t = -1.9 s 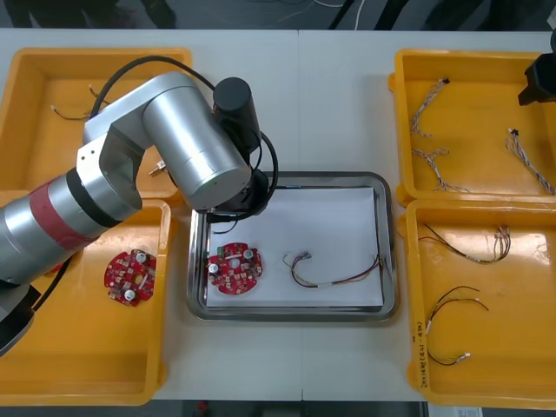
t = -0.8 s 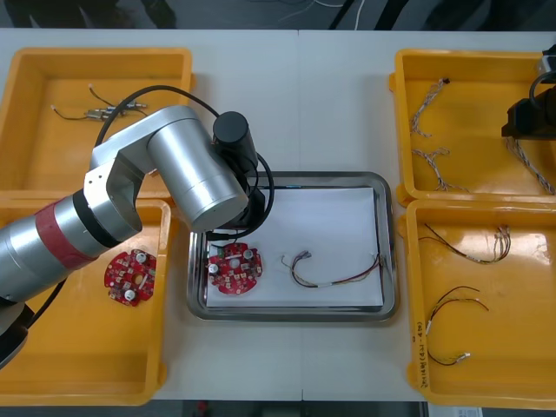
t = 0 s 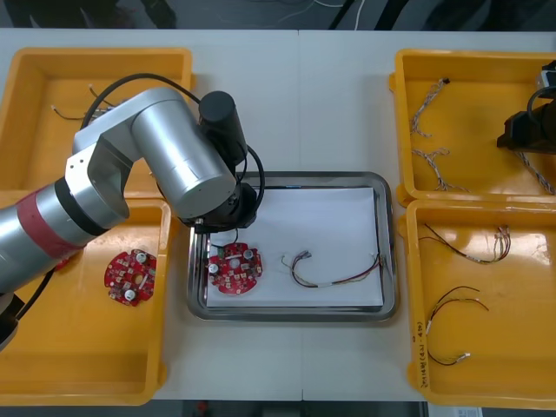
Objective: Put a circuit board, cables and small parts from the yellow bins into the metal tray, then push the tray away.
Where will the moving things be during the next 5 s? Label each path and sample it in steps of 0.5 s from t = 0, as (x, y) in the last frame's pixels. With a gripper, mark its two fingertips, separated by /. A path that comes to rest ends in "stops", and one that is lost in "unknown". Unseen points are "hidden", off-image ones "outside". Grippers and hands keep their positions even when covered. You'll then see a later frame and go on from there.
white twisted cable: (528, 162) (521, 162) (512, 157) (494, 155) (481, 156) stops
left gripper: (223, 207)/(246, 214) (210, 183)/(235, 192) (175, 169)/(195, 186) (134, 160)/(150, 176) (114, 146)/(127, 162) (112, 131)/(124, 152) (116, 122)/(130, 146) (110, 122)/(121, 148) (115, 131)/(125, 157) (128, 132)/(139, 157) (141, 137)/(153, 159)
right gripper: (499, 144)/(507, 127) (502, 142)/(506, 135) (502, 128)/(505, 123) (482, 127)/(484, 121) (464, 129)/(468, 119) (459, 128)/(467, 110) (463, 126)/(473, 102) (478, 124)/(488, 94) (481, 137)/(490, 107) (473, 148)/(481, 123) (464, 149)/(472, 129)

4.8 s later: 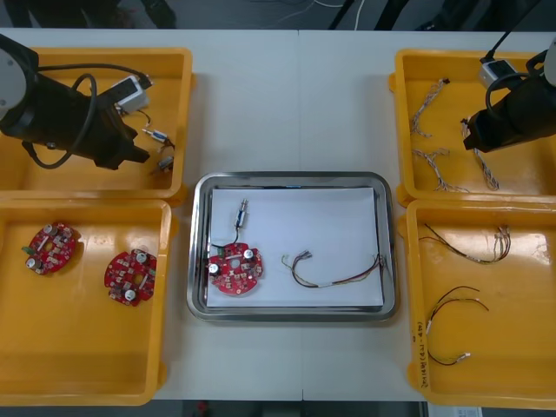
white twisted cable: (479, 155) (479, 155) (478, 155) (478, 155) (477, 155) (479, 157) (506, 153) (532, 138) (509, 113) (438, 122) (380, 155)
small silver motor with wire: (163, 164) (163, 164) (163, 164) (163, 164) (163, 164) (164, 163) (164, 158) (161, 153) (153, 142) (130, 127) (109, 119)
small silver motor with wire: (160, 138) (160, 138) (160, 138) (160, 138) (160, 138) (160, 138) (160, 136) (159, 135) (156, 135) (144, 132) (131, 126)
left gripper: (136, 134)/(148, 157) (149, 141)/(161, 163) (158, 149)/(170, 168) (160, 153)/(169, 172) (159, 154)/(167, 170) (161, 157)/(168, 168) (160, 154)/(165, 163) (156, 149)/(161, 158) (146, 139)/(152, 148) (124, 122)/(129, 132) (107, 114)/(113, 124)
right gripper: (465, 146)/(472, 124) (464, 155)/(473, 136) (464, 161)/(476, 145) (465, 163)/(479, 148) (466, 163)/(478, 153) (474, 161)/(480, 155) (502, 150)/(507, 144) (526, 136)/(530, 129) (504, 113)/(508, 106) (437, 124)/(441, 117) (376, 157)/(380, 150)

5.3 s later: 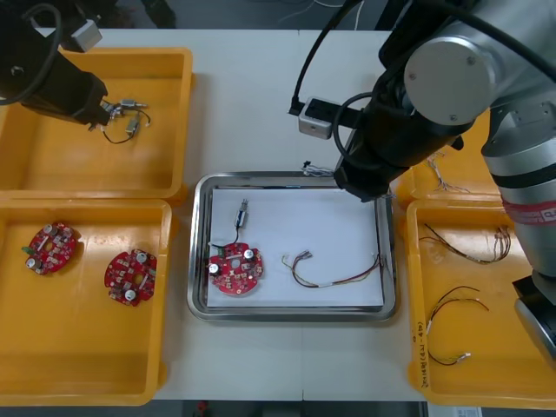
white twisted cable: (346, 179) (320, 193) (320, 206) (324, 213) stops
small silver motor with wire: (102, 114) (66, 113) (85, 109) (109, 108) (121, 107) (129, 106) (129, 106) (133, 109) (174, 129) (215, 150) (240, 162)
left gripper: (102, 109)/(107, 120) (65, 109)/(70, 119) (86, 103)/(92, 113) (111, 101)/(117, 110) (123, 100)/(129, 108) (130, 99)/(136, 108) (130, 99)/(136, 108) (134, 102)/(140, 110) (174, 122)/(181, 130) (214, 142)/(222, 149) (240, 165)/(248, 171)
right gripper: (342, 182)/(346, 175) (319, 196)/(321, 189) (323, 209)/(325, 202) (327, 217)/(329, 209) (330, 218)/(331, 209) (332, 221)/(335, 208) (335, 229)/(341, 207) (357, 225)/(365, 202) (424, 201)/(434, 179) (491, 178)/(503, 156) (534, 173)/(547, 151)

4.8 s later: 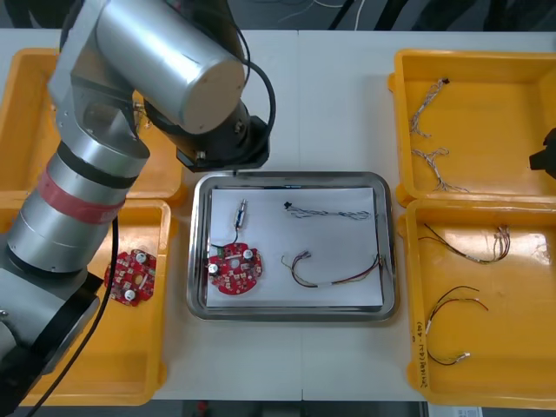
small silver motor with wire: (240, 162) hidden hidden hidden hidden hidden (257, 216) stops
left gripper: (238, 155)/(247, 161) (242, 180)/(251, 185) (247, 202)/(257, 208) (252, 213)/(262, 219) (249, 213)/(267, 224) (230, 195)/(251, 208) (209, 174)/(231, 187) (153, 131)/(167, 153) (84, 107)/(95, 139) (44, 127)/(57, 161) (26, 166)/(40, 196)
right gripper: (531, 163)/(545, 142) (539, 187)/(551, 164) (544, 210)/(554, 185) (540, 218)/(554, 195) (538, 219)/(553, 196) (529, 216)/(544, 194) (519, 213)/(533, 190) (463, 204)/(475, 181) (405, 215)/(414, 193) (362, 240)/(369, 218) (324, 265)/(330, 242)

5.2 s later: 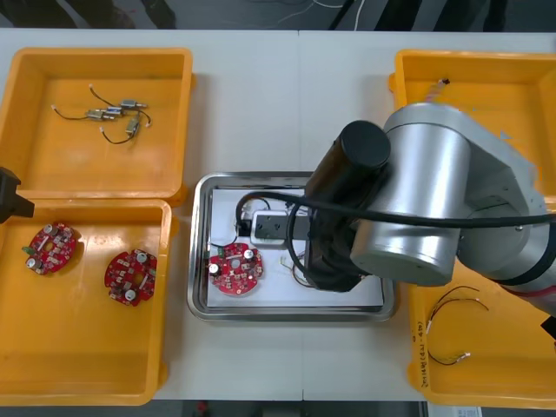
right gripper: (309, 275)/(314, 251) (301, 296)/(306, 273) (294, 317)/(297, 295) (293, 325)/(296, 303) (292, 328)/(295, 306) (292, 327)/(295, 305) (292, 326)/(295, 305) (292, 326)/(295, 305) (292, 324)/(295, 307) (293, 322)/(295, 310) (294, 320)/(295, 314)

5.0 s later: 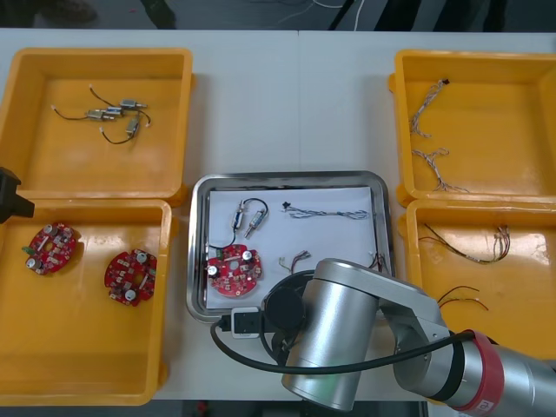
white twisted cable: (325, 213) (319, 202) (322, 184) (328, 171) (331, 160) (329, 150) (325, 135) (317, 121) (314, 112) (318, 100) (321, 89)
small silver motor with wire: (236, 220) (232, 212) (236, 196) (242, 181) (245, 167) (244, 155) (242, 140) (234, 128) (233, 119) (236, 105) (240, 92)
small silver motor with wire: (255, 218) (251, 209) (255, 193) (262, 176) (265, 163) (264, 151) (261, 136) (253, 124) (252, 115) (255, 101) (259, 89)
metal tray with white liner: (290, 247) (287, 237) (292, 218) (296, 202) (297, 189) (295, 177) (292, 160) (286, 146) (285, 136) (286, 122) (288, 109)
round red circuit board: (234, 270) (230, 262) (237, 245) (242, 227) (244, 212) (242, 199) (238, 182) (233, 169) (232, 160) (235, 144) (236, 130)
multicolored wire harness: (331, 272) (327, 261) (332, 240) (335, 225) (336, 213) (334, 201) (331, 187) hidden hidden hidden (323, 132)
right gripper: (294, 320)/(295, 314) (293, 310)/(294, 304) (299, 290)/(300, 284) (297, 272)/(298, 266) (293, 256)/(294, 250) (286, 242)/(287, 236) (280, 223)/(281, 217) (276, 208)/(276, 202) (276, 198)/(277, 192) (279, 182)/(280, 175) (281, 168)/(282, 162)

